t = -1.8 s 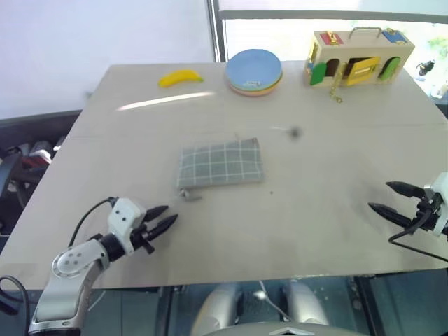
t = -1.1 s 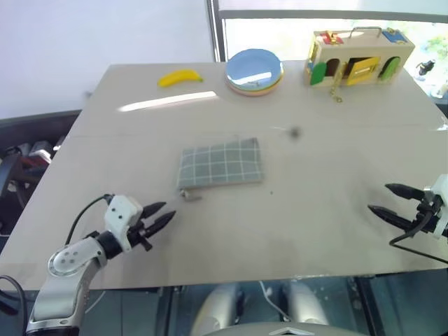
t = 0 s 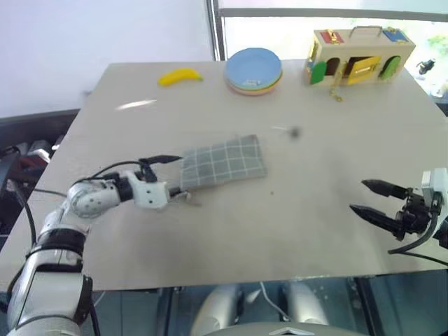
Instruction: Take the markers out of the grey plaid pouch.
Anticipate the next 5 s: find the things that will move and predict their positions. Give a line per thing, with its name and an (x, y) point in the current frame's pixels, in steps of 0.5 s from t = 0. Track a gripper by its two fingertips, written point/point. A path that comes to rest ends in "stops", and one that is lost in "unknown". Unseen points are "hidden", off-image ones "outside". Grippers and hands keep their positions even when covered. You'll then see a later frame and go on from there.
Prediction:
grey plaid pouch: (223, 163) (228, 154) (259, 146) (266, 151) (273, 157) (279, 158) (283, 159) (288, 158) (292, 158) (296, 158) (298, 158)
left gripper: (183, 158)/(192, 187) (216, 166)/(213, 182) (235, 153)/(232, 160) (244, 158)/(241, 166) (253, 163)/(249, 172) (256, 164)/(251, 172) (258, 164)/(255, 172) (261, 163)/(257, 171) (264, 162)/(260, 170) (269, 160)/(264, 169) (271, 159)/(267, 167)
right gripper: (361, 181)/(349, 205) (363, 178)/(350, 203) (318, 167)/(303, 189) (292, 173)/(284, 187) (267, 179)/(264, 185) (269, 184)/(268, 188) (309, 165)/(308, 169) (353, 154)/(349, 157) (352, 156)/(348, 159) (328, 157)/(325, 160) (316, 159)/(314, 162)

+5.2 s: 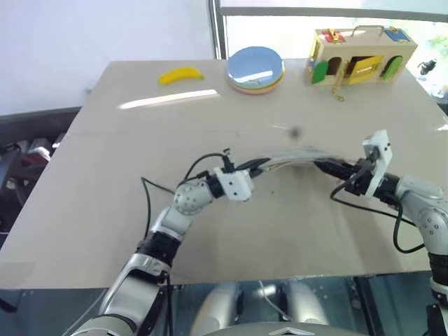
grey plaid pouch: (298, 158) (300, 159) (303, 167) (307, 178) (308, 189) (307, 185) (305, 179) (305, 185) stops
green marker: hidden hidden hidden hidden (304, 190) (304, 190) (304, 180) (304, 187) hidden hidden hidden
left gripper: (271, 158)/(267, 167) (274, 159)/(270, 168) (276, 168)/(273, 175) (278, 178)/(278, 183) (278, 187)/(279, 191) (279, 188)/(281, 192) (276, 182)/(277, 186) (277, 187)/(279, 191) (277, 189)/(279, 194) (278, 192)/(279, 196) (279, 193)/(280, 198)
right gripper: (315, 160)/(313, 162) (302, 159)/(301, 162) (302, 166)/(301, 174) (302, 175)/(303, 190) (290, 182)/(294, 200) (288, 183)/(290, 195) (287, 175)/(288, 183) (286, 181)/(288, 188) (287, 182)/(288, 190) (287, 184)/(289, 193) (286, 185)/(289, 195)

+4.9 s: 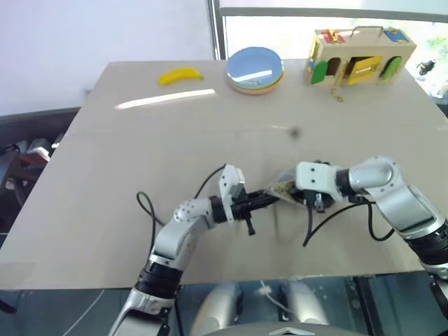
grey plaid pouch: (303, 186) (304, 189) (305, 187) (311, 181) (314, 182) (308, 189) (309, 185) (313, 184) (309, 181) (306, 181) (305, 179)
green marker: hidden hidden hidden hidden hidden (316, 194) (312, 182) (340, 143) (373, 179) (386, 189) (386, 189)
right gripper: (286, 185)/(288, 194) (287, 186)/(289, 197) (288, 187)/(290, 197) (298, 191)/(298, 197) (302, 192)/(301, 198) (294, 189)/(293, 193) (293, 178)/(290, 189) (331, 138)/(323, 151) (365, 176)/(360, 185) (345, 150)/(335, 166) (305, 174)/(304, 179)

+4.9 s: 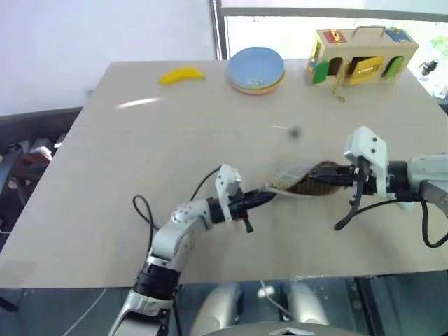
grey plaid pouch: (307, 180) (301, 176) (291, 179) (295, 172) (301, 166) (313, 163) (313, 161) (305, 152) (293, 151) (298, 154) (305, 158)
left gripper: (275, 190)/(277, 194) (279, 192)/(281, 196) (278, 195)/(280, 200) (278, 193)/(280, 198) (280, 191)/(282, 196) (285, 188)/(287, 192) (284, 184)/(287, 187) (280, 171)/(283, 175) (272, 152)/(276, 155) (276, 150)/(279, 154) (280, 152)/(284, 156)
right gripper: (309, 172)/(308, 176) (290, 180)/(289, 188) (281, 180)/(286, 190) (290, 173)/(293, 186) (299, 169)/(301, 182) (307, 174)/(307, 185) (302, 172)/(301, 181) (292, 161)/(292, 171) (279, 152)/(280, 164) (289, 160)/(290, 169) (303, 170)/(302, 176)

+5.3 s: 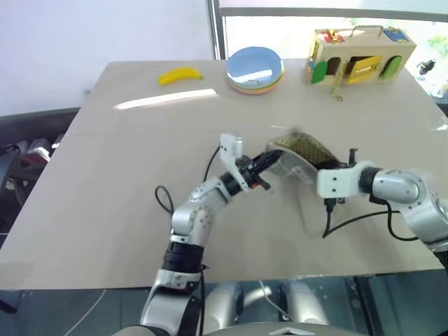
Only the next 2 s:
grey plaid pouch: (304, 158) (283, 153) (257, 143) (232, 147) (224, 157)
black marker with red cap: hidden hidden (371, 155) (387, 164) (384, 166)
left gripper: (279, 149)/(283, 153) (255, 149)/(259, 152) (228, 149)/(232, 152) (200, 160)/(206, 166) (173, 176)/(192, 190)
right gripper: (304, 170)/(303, 176) (335, 160)/(332, 167) (377, 157)/(370, 168) (385, 163)/(367, 181) (366, 195)/(351, 213)

